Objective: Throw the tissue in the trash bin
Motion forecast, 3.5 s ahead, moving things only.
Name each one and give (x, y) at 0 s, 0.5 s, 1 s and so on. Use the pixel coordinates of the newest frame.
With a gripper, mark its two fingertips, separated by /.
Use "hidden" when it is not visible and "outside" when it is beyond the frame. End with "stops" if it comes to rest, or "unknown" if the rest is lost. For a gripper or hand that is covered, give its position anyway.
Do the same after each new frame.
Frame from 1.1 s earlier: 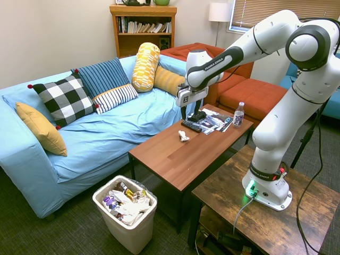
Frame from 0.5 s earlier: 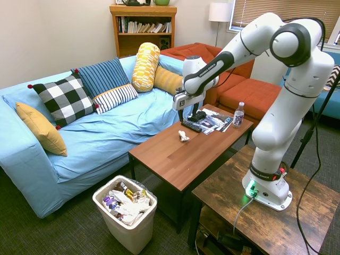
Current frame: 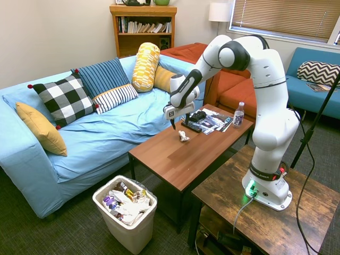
crumpled white tissue: (183, 137) (183, 137) (183, 137) (183, 137) (181, 136) (172, 141) (152, 160) (133, 179)
robot gripper: (175, 130)/(186, 125) (176, 135)/(187, 131) (177, 139)/(189, 134) (179, 139)/(187, 136) (179, 137)/(183, 136) (170, 141)/(172, 140) (151, 160)/(152, 159) (131, 179)/(133, 177)

